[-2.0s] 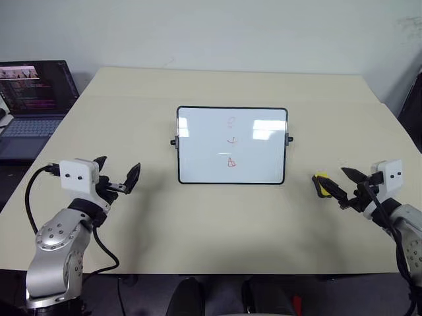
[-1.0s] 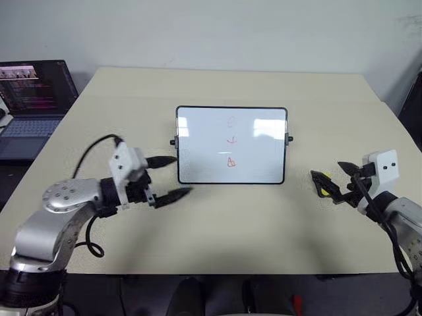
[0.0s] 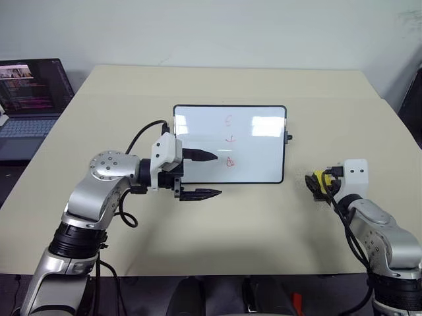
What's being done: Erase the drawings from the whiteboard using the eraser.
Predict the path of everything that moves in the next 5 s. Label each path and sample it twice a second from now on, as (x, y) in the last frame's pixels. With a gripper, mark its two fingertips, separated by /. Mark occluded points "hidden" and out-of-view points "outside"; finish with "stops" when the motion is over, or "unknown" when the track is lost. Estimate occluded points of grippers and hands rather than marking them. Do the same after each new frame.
yellow and black eraser: (322, 185) (323, 184) (324, 183) (314, 173) (283, 149) (251, 127) (235, 118) (231, 120) (230, 123) (232, 120) (228, 131)
left gripper: (218, 158)/(222, 192) (220, 158)/(224, 192) (220, 158)/(226, 192) (212, 156)/(220, 187) (190, 152)/(205, 176) (181, 143)/(197, 166) stops
right gripper: (305, 176)/(330, 169) (309, 174)/(333, 168) (311, 175)/(333, 168) (302, 167)/(319, 161) (271, 146)/(287, 138) (241, 127)/(255, 119) (227, 120)/(240, 112) (224, 123)/(237, 114) (223, 127)/(236, 116) (225, 124)/(238, 114) (222, 135)/(234, 124)

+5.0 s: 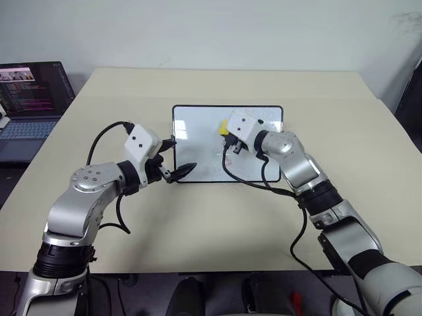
yellow and black eraser: (228, 131) (236, 120) (235, 122) (255, 119) (262, 158) (239, 142) (233, 142) (234, 139) (234, 130) (234, 146) (231, 141)
left gripper: (177, 142)/(197, 163) (178, 144)/(197, 165) (178, 144)/(197, 165) (173, 144)/(193, 166) (169, 149)/(188, 171) (168, 153)/(186, 174) (169, 153)/(187, 175) (170, 154)/(188, 176) (171, 154)/(189, 176) (173, 154)/(191, 176) (174, 153)/(192, 175)
right gripper: (222, 135)/(234, 124) (229, 124)/(242, 113) (229, 127)/(241, 115) (242, 118)/(258, 108) (249, 158)/(263, 148) (229, 143)/(243, 132) (226, 146)/(238, 135) (227, 144)/(238, 131) (227, 135)/(237, 121) (228, 151)/(237, 137) (225, 146)/(233, 131)

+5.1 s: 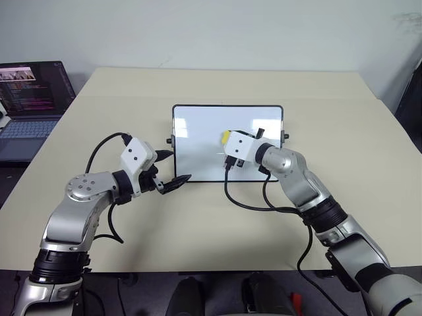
yellow and black eraser: (231, 140) (235, 132) (269, 174) (258, 174) (241, 157) (232, 166) (231, 167) (231, 168) (234, 168) (236, 167) (237, 165)
left gripper: (174, 153)/(192, 175) (174, 153)/(191, 176) (163, 169)/(181, 189) (164, 174)/(181, 196) (167, 176)/(183, 197) (169, 175)/(184, 196) (170, 175)/(186, 197) (171, 174)/(187, 196) stops
right gripper: (225, 145)/(233, 130) (228, 137)/(239, 124) (255, 174)/(269, 165) (250, 177)/(259, 165) (233, 162)/(241, 148) (225, 171)/(230, 157) (224, 172)/(227, 158) (224, 173)/(227, 159) (227, 172)/(229, 158) (229, 172)/(231, 158) (231, 170)/(233, 156)

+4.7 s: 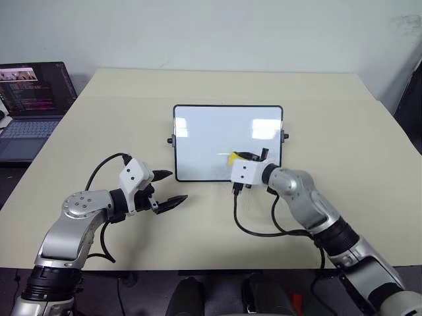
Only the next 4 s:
yellow and black eraser: (238, 162) (237, 167) (235, 155) (232, 149) (284, 167) (318, 181) (331, 185) stops
left gripper: (173, 172)/(188, 196) (174, 172)/(189, 196) (175, 172)/(190, 196) (176, 172)/(191, 194) (195, 158)/(208, 185) (239, 166)/(244, 198) (262, 170)/(263, 204) (259, 172)/(262, 205) (248, 171)/(254, 203)
right gripper: (231, 167)/(234, 152) (230, 172)/(232, 158) (228, 159)/(231, 146) (226, 153)/(229, 139) (276, 169)/(288, 159) (308, 176)/(324, 170) (321, 177)/(336, 172) (318, 176)/(339, 171) (318, 169)/(345, 165)

